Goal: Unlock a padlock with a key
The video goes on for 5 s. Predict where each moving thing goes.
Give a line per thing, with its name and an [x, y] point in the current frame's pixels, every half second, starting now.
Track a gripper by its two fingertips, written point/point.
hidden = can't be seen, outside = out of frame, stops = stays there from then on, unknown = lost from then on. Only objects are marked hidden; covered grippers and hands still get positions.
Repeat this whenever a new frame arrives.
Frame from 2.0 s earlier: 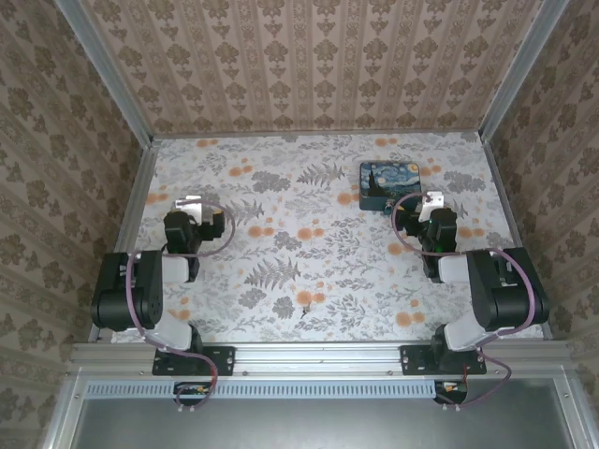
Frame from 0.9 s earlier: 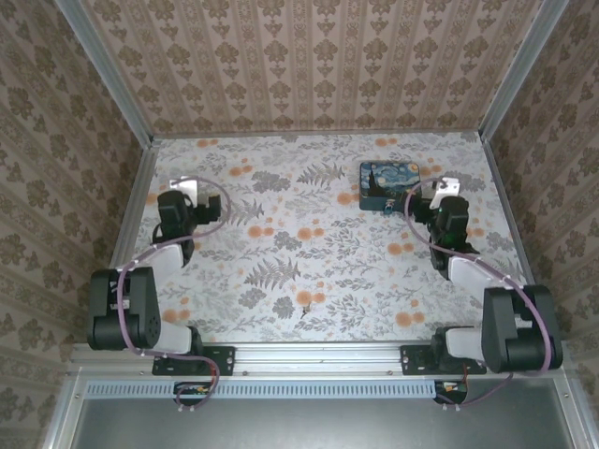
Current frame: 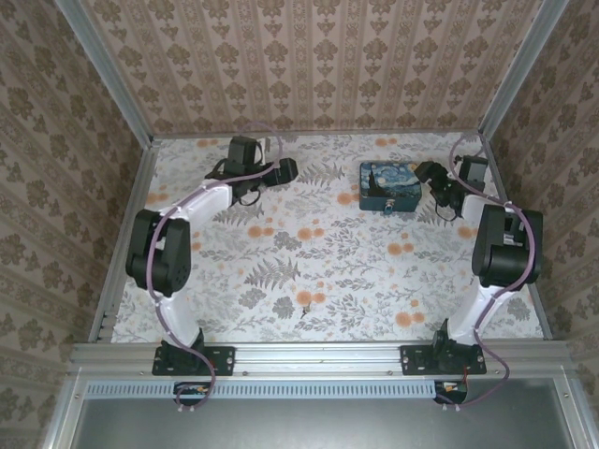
blue Starry Night tin box: [390, 186] [362, 190] [330, 204] [326, 205] [323, 206] stops
small blue padlock: [388, 208] [364, 212] [331, 227] [327, 229] [322, 230] stops
robot's left gripper: [268, 172]/[295, 166] [283, 174]/[307, 166] [284, 199]/[307, 190] [287, 198]/[310, 188] [293, 201]/[315, 192] [269, 194]/[291, 183] [278, 236]/[306, 240] [292, 274]/[312, 286] [301, 295]/[316, 307] stops
robot's right gripper: [418, 169]/[431, 185] [384, 169]/[393, 176] [350, 194]/[362, 201] [339, 199]/[351, 207] [344, 194]/[358, 203] [350, 207]/[366, 212] [348, 233]/[369, 237] [365, 206]/[389, 218] [368, 206]/[385, 222] [371, 204]/[390, 220] [370, 208]/[393, 222]

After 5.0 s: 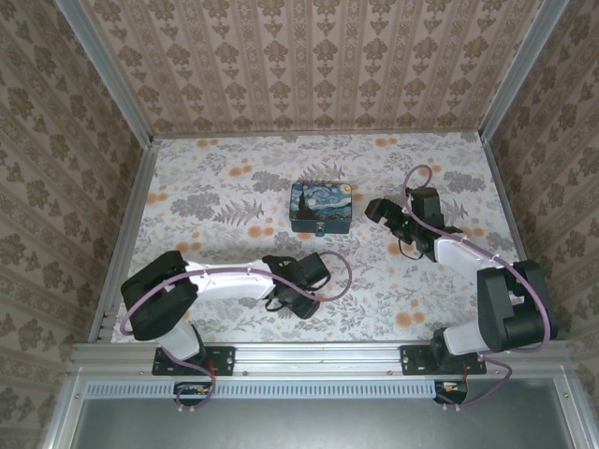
robot's left gripper: [303, 299]/[312, 308] [303, 300]/[312, 308] [306, 303]/[307, 304] [308, 268]/[308, 268] [315, 220]/[315, 220] [320, 202]/[320, 202] [323, 200]/[323, 200] [325, 201]/[325, 201] [326, 199]/[326, 199] [327, 197]/[327, 197] [307, 194]/[324, 190]
robot's right gripper: [370, 208]/[393, 222] [373, 204]/[397, 219] [370, 202]/[394, 217] [349, 206]/[369, 218] [340, 213]/[356, 215] [328, 214]/[338, 208] [321, 218]/[329, 212] [320, 212]/[327, 206] [321, 209]/[325, 205] [321, 209]/[322, 209] [327, 214]/[327, 213]

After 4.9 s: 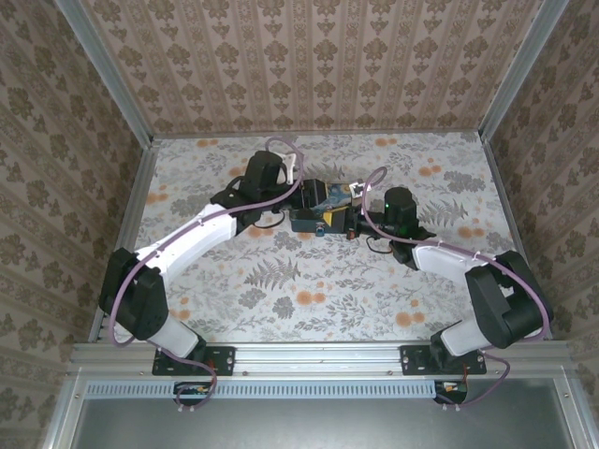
small metal key: [322, 211] [325, 210] [320, 207] [308, 207] [305, 209] [306, 210] [307, 210] [310, 211] [311, 199] [312, 190] [312, 189]
robot's left gripper: [311, 192]/[327, 190] [306, 212]/[322, 204] [316, 210]/[323, 191] [323, 209]/[326, 187] [322, 202]/[322, 188] [320, 202]/[320, 192] [320, 201]/[320, 195] [316, 196]/[316, 196] [313, 179]/[313, 179] [315, 177]/[315, 177] [317, 175]/[317, 175]
robot's right gripper: [325, 213]/[326, 212] [328, 214]/[328, 214] [322, 206]/[323, 206] [311, 205]/[312, 205] [312, 216]/[312, 216] [314, 216]/[314, 216] [314, 215]/[314, 215] [318, 215]/[320, 215] [330, 202]/[336, 202] [317, 192]/[320, 192] [313, 190]/[315, 190]

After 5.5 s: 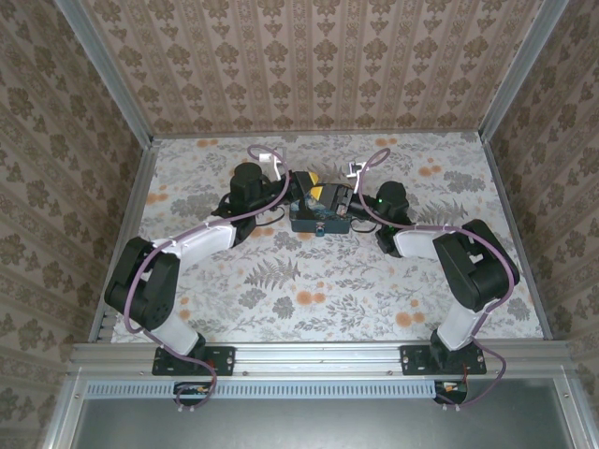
small metal key: [312, 189] [312, 194] [312, 204] [310, 210] [307, 210] [305, 210] hidden hidden [307, 185] stops
robot's left gripper: [318, 176]/[318, 176] [315, 178]/[322, 173] [298, 188]/[306, 177] [300, 200]/[307, 186] [308, 205]/[314, 194] [311, 202]/[313, 197] [312, 199]/[312, 199] [306, 182]/[306, 182] [307, 169]/[307, 169] stops
robot's right gripper: [312, 188]/[313, 188] [312, 190]/[312, 190] [316, 202]/[316, 202] [314, 213]/[315, 212] [311, 208]/[312, 207] [310, 208]/[311, 207] [307, 210]/[318, 201] [329, 187]/[340, 187] [318, 182]/[322, 185] [314, 179]/[317, 182] [308, 182]/[310, 184]

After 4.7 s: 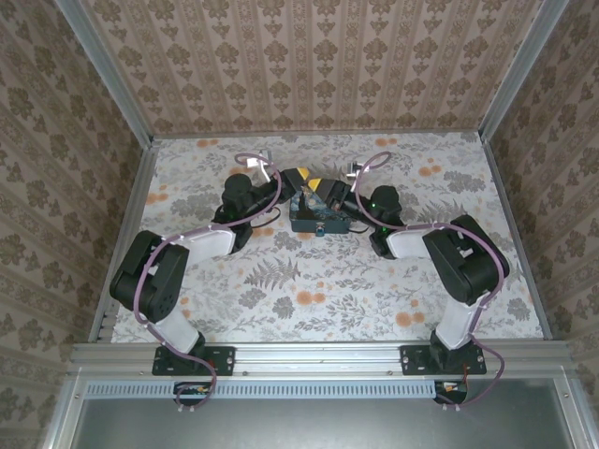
robot's left gripper: [308, 169]/[308, 169] [308, 170]/[308, 170] [308, 171]/[308, 171] [308, 171]/[308, 171] [308, 171]/[308, 171] [307, 174]/[307, 174] [300, 174]/[304, 169] [286, 193]/[302, 187] [307, 234]/[329, 239] [315, 236]/[338, 244] [317, 229]/[340, 238]
robot's right gripper: [311, 180]/[313, 183] [307, 183]/[308, 185] [305, 185]/[307, 186] [304, 187]/[306, 188] [304, 188]/[304, 188] [306, 190]/[306, 190] [311, 188]/[312, 188] [331, 186]/[331, 186] [330, 192]/[331, 193] stops

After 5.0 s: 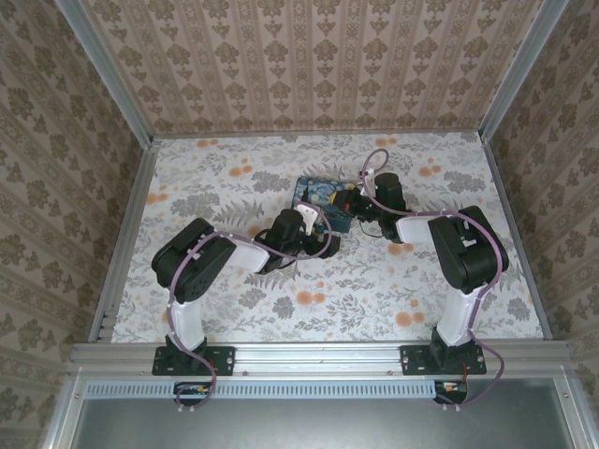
robot's left gripper: [317, 228]/[341, 237] [324, 223]/[345, 229] [326, 222]/[345, 226] [327, 223]/[345, 226] [330, 223]/[345, 223] [330, 222]/[343, 219] [331, 225]/[344, 221] [328, 221]/[339, 216] [329, 220]/[337, 217] [330, 221]/[334, 219] [330, 220]/[331, 219]

